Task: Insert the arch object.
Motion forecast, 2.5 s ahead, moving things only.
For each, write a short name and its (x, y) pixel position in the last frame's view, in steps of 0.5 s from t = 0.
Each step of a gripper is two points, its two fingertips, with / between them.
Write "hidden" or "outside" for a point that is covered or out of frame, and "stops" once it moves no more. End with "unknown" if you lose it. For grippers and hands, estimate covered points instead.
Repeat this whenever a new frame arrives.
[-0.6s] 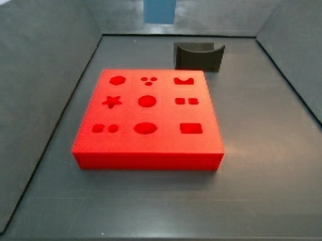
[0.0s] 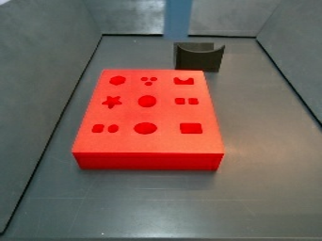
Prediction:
blue arch block: (178, 11) (193, 35) (190, 45) (186, 55) (186, 66) (189, 77)
robot gripper: outside (181, 29)/(207, 30) (178, 40)/(204, 41) (175, 51)/(200, 52) (175, 63)/(199, 64) (178, 75)/(200, 75)

